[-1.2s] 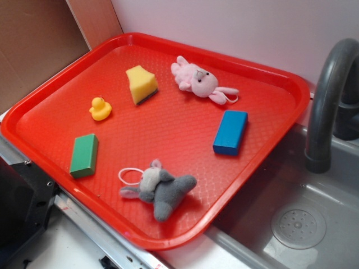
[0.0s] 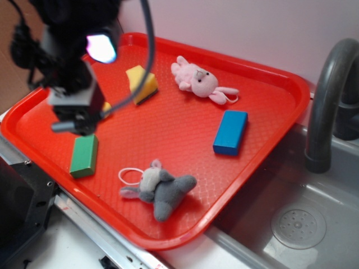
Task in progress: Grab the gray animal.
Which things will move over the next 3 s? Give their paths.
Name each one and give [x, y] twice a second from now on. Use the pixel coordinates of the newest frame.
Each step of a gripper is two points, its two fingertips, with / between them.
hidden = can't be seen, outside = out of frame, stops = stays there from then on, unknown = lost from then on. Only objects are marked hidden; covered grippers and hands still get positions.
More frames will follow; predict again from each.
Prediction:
gray plush bunny: [162, 189] [162, 189] [162, 189] [165, 191] [167, 190] [165, 183] [159, 171]
robot's right gripper: [114, 57]/[100, 109] [151, 111]/[120, 157] [164, 140]/[134, 184] [174, 155]/[142, 199] [182, 167]/[152, 209] [173, 178]/[155, 206] [138, 124]/[135, 150]

